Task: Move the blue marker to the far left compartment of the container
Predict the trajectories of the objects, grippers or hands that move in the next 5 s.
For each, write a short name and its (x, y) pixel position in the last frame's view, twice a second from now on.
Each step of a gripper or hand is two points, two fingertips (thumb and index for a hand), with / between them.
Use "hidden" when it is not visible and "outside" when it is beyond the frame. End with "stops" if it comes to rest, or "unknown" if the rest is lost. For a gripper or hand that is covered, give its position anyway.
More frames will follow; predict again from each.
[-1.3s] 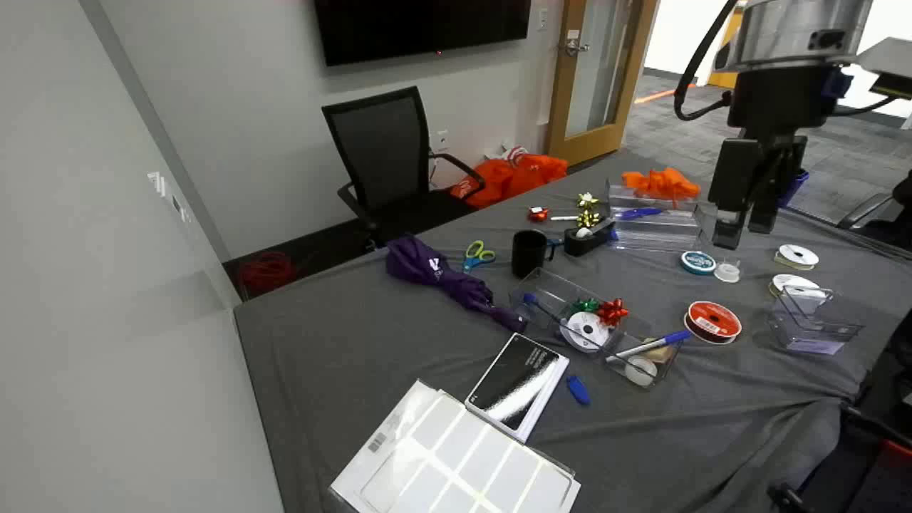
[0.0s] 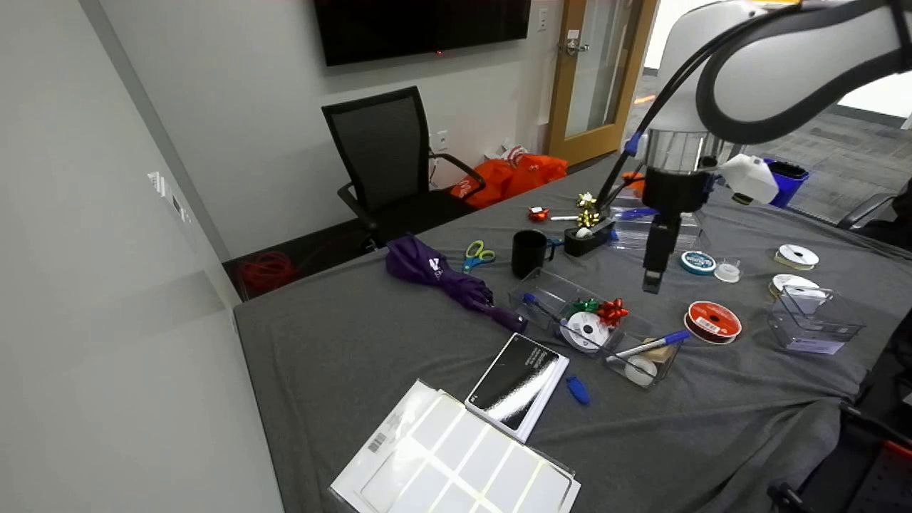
blue marker: (648, 345) (648, 345) (648, 345) (648, 345) (648, 345) (648, 345) (645, 343) (645, 334) (640, 315) (605, 270) (576, 259)
human hand: outside outside outside outside outside outside outside outside (885, 145)/(869, 148) (863, 162)/(841, 167) (841, 190)/(819, 197)
gripper: (658, 263)/(651, 288) (668, 289)/(678, 317) (669, 291)/(681, 320) (675, 311)/(691, 340) (676, 317)/(693, 345) (678, 330)/(686, 343) (681, 334)/(685, 339) (679, 326)/(683, 332) (691, 314)/(696, 318) (650, 275)/(650, 277) (617, 267)/(613, 268)

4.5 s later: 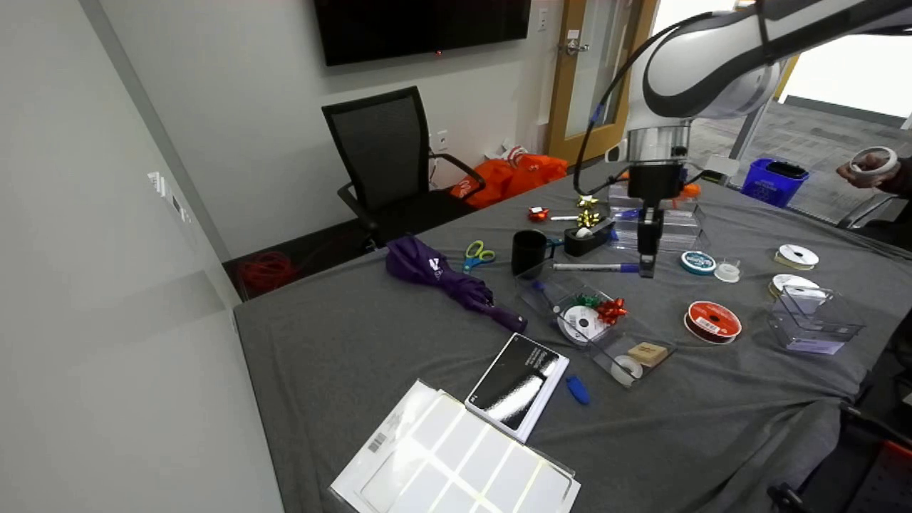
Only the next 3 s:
blue marker: (601, 266) (575, 260) (567, 268) (563, 290) (555, 295) stops
human hand: (861, 164)/(838, 170) (840, 190)/(819, 197) (834, 198)/(814, 206) (838, 198)/(818, 207) (878, 182)/(863, 183) outside outside
gripper: (647, 273)/(647, 275) (616, 268)/(612, 269) (600, 278)/(594, 279) (586, 277)/(573, 276) (586, 273)/(558, 271) (602, 263)/(581, 269) (607, 247)/(597, 263)

